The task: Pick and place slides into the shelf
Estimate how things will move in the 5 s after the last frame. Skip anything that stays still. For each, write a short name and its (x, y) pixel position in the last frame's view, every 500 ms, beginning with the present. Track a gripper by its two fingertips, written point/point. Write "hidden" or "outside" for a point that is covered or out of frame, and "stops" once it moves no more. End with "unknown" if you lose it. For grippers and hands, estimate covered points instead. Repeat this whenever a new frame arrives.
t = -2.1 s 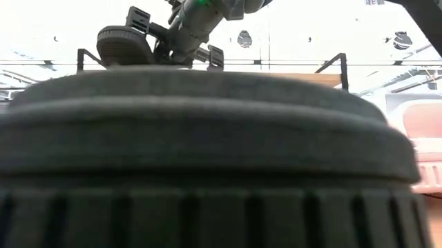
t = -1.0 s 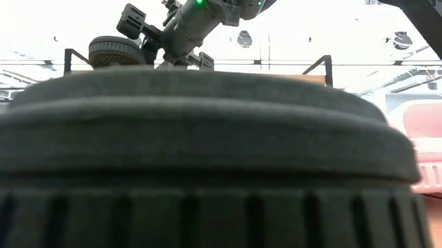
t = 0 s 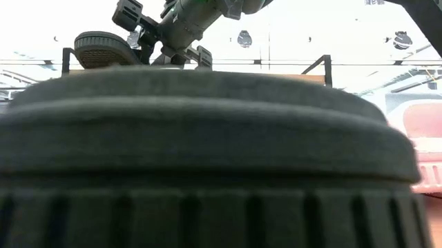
robot's right gripper: (141, 60)/(149, 65) (141, 60)/(149, 65) (142, 63)/(150, 68) (143, 53)/(151, 58) (144, 56)/(153, 61) (144, 55)/(152, 59) (139, 54)/(148, 60) (135, 52)/(150, 61) (135, 29)/(149, 41) outside/(172, 2) outside

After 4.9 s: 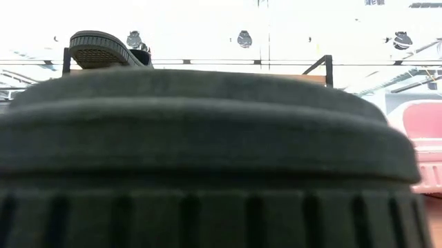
black slide sandal: (204, 163) (204, 163) (204, 163) (204, 163) (204, 163) (204, 163) (204, 163) (204, 163) (204, 163) (194, 149) (170, 115)
robot's left gripper: outside outside outside outside outside (170, 19)/outside (178, 4)/outside (174, 61)/(189, 44) (174, 66)/(184, 55) (170, 103)/(179, 106) (149, 120)/(155, 128)

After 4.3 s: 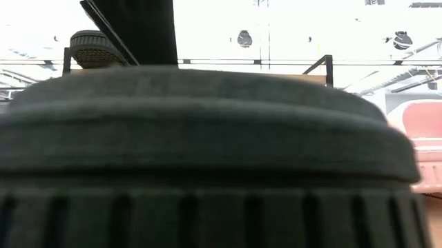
black slide sandal: (204, 163) (180, 129) (155, 95) (131, 61) (181, 3) (197, 4) (206, 10) (190, 35) (191, 29) (195, 19) (191, 26)
robot's left gripper: (169, 96)/(176, 96) (161, 122)/(172, 132) (145, 127)/(146, 127) (105, 8)/(105, 8) outside outside outside (186, 39)/(186, 39) (187, 34)/(187, 34) (188, 11)/(188, 11) (183, 25)/(183, 25)

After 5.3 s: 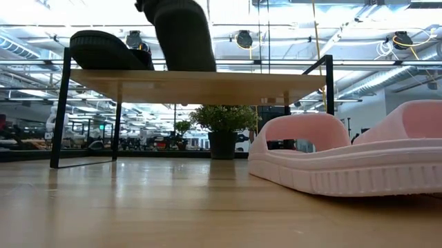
black slide sandal: (184, 35) (176, 44) (169, 50) (165, 48) (162, 48) (161, 49) (159, 50) (159, 52) stops
robot's left gripper: (180, 46)/(180, 46) (172, 58)/(172, 58) (171, 59)/(171, 59) (170, 59)/(170, 59) (166, 59)/(166, 59) (163, 60)/(164, 61) (163, 61)/(163, 62) (162, 65)/(163, 68) (164, 60)/(166, 65) (168, 51)/(170, 56) (168, 3)/(170, 2)

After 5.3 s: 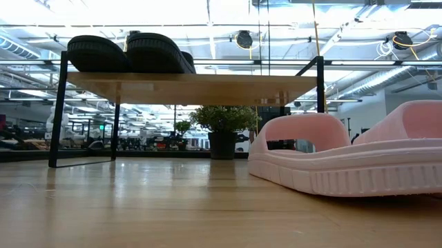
robot's right gripper: outside outside outside outside outside outside outside outside outside outside outside/(435, 123)

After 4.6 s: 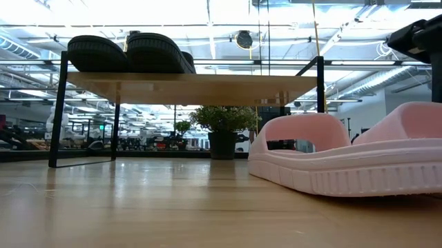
pink slide sandal: (418, 143) (415, 143) (411, 144) (402, 113) (389, 60) (363, 18) (287, 16) (269, 28) (273, 50) (277, 55) (282, 56)
robot's right gripper: outside outside/(433, 123) outside/(432, 123) outside outside outside outside (266, 24)/(266, 24) (268, 48)/(268, 48) (269, 53)/(269, 53) (271, 56)/(271, 56)

